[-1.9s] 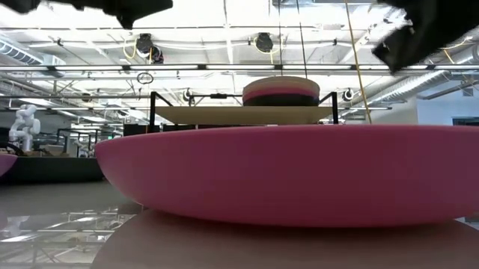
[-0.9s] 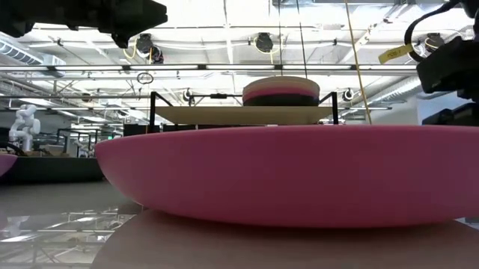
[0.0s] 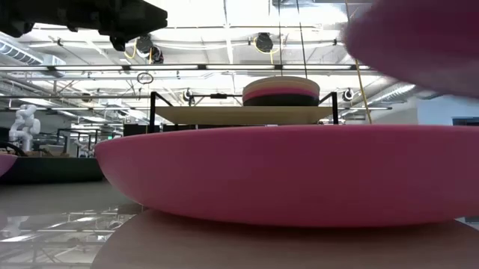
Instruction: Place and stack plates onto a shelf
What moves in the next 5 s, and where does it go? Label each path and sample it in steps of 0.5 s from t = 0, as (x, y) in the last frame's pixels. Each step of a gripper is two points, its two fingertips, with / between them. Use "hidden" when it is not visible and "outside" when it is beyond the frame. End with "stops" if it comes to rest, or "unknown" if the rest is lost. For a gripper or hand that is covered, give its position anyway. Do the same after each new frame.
purple plate: (445, 39) (293, 5) (236, 16) (225, 43) (214, 70) (205, 92) (205, 95) (204, 99) stops
robot's left gripper: (167, 22)/(167, 15) (167, 25)/(168, 20) (161, 35)/(165, 31) (142, 21)/(146, 18) (142, 22)/(146, 19) (142, 22)/(146, 20) (142, 23)/(146, 21) (147, 25)/(149, 23) (148, 75)/(145, 74) (116, 131)/(113, 132) (103, 168)/(103, 171)
robot's right gripper: (397, 76)/(397, 76) outside (267, 29)/(267, 29) (244, 71)/(244, 71) (239, 89)/(239, 89) (238, 91)/(240, 92) (234, 72)/(237, 74) outside outside outside outside

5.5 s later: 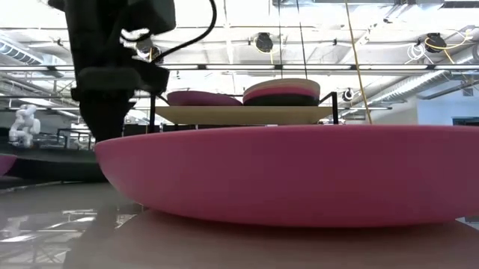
dark green plate: (66, 165) (69, 168) (70, 169) (100, 137) (169, 39) (198, 54) (207, 74) (206, 92) (205, 96) stops
robot's left gripper: (114, 160)/(115, 161) (124, 143)/(127, 141) (110, 167)/(112, 169) (108, 149)/(107, 149) (157, 19)/(157, 19) (200, 50)/(200, 50) (203, 63)/(203, 64) (201, 59)/(201, 62) (178, 11)/(181, 9) outside outside
robot's right gripper: outside outside outside outside outside outside outside outside outside (338, 53)/(330, 60) (335, 123)/(317, 135)

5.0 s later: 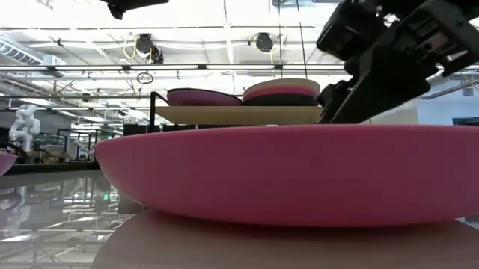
pink plate: (308, 175) (312, 156) (349, 148) (358, 134) (283, 55) (237, 18) (227, 46) (216, 74) (210, 87) (206, 94) (206, 94)
robot's left gripper: outside (144, 10)/(145, 3) (144, 10)/(145, 2) (144, 10)/(145, 2) (145, 11)/(146, 3) (149, 7)/outside (153, 7)/outside (156, 17)/(161, 11) (157, 21)/(162, 16) (161, 39)/(164, 36) (181, 53)/(182, 52)
robot's right gripper: (335, 123)/(317, 135) (330, 151)/(314, 161) (325, 169)/(317, 173) (300, 140)/(300, 140) (261, 42)/(261, 42) (261, 29)/(261, 29) (239, 32)/(239, 32) (238, 75)/(238, 75) (235, 79)/(237, 80) (239, 20)/(240, 25) outside

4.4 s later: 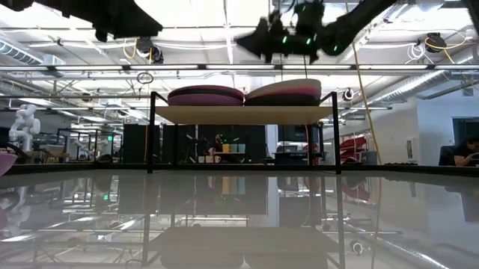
purple plate: (3, 164) (3, 164) (3, 164) (3, 164) (3, 164) (3, 164) (3, 164) (3, 164) (2, 166) (29, 163) (88, 142)
robot's left gripper: (159, 32)/(163, 28) (178, 46)/(180, 44) (175, 66)/(171, 62) (148, 106)/(137, 103) (146, 103)/(131, 101) (104, 121)/(83, 119) (88, 128)/(64, 126) (51, 124)/(17, 120) (20, 170)/outside outside (144, 123)/(144, 122)
robot's right gripper: (237, 41)/(238, 45) outside (307, 24)/(309, 27) (316, 35)/(316, 39) (315, 35)/(316, 40) (315, 40)/(315, 44) (314, 43)/(315, 48) (314, 43)/(315, 48) (314, 44)/(315, 49) (315, 52)/(316, 57) (315, 52)/(316, 57)

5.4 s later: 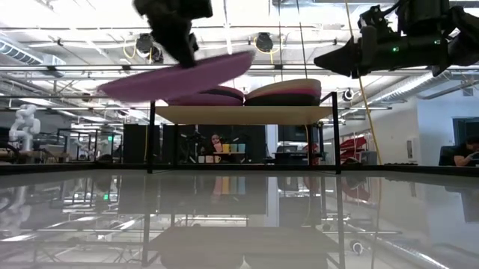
purple plate: (177, 77) (206, 70) (214, 56) (213, 67) (208, 86) (206, 92) stops
robot's left gripper: (195, 75)/(194, 75) (204, 63)/(204, 63) (202, 68)/(202, 68) (196, 75)/(196, 75) (195, 92)/(196, 91) (196, 78)/(199, 74) (187, 33)/(189, 29) (166, 4)/outside (153, 16)/(155, 11) (148, 39)/(149, 35) (142, 57)/(142, 53)
robot's right gripper: (316, 60)/(316, 63) (316, 51)/(316, 53) (316, 55)/(317, 57) (316, 56)/(317, 58) (316, 58)/(316, 61) (316, 59)/(316, 61) (318, 53)/(319, 56) (333, 45)/(334, 48) (351, 30)/(352, 34) (362, 34)/(362, 38) (369, 45)/(368, 49)

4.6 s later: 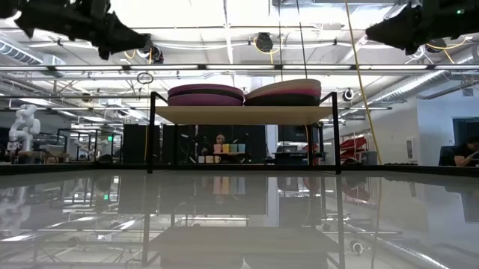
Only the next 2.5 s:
robot's left gripper: (147, 44)/(147, 40) (141, 64)/(142, 60) (139, 84)/(138, 79) (136, 79)/(136, 79) stops
robot's right gripper: (366, 33)/(366, 37) (365, 56)/(365, 60) (364, 61)/(364, 64) (367, 78)/(367, 78) (362, 90)/(362, 90) (361, 91)/(361, 91)

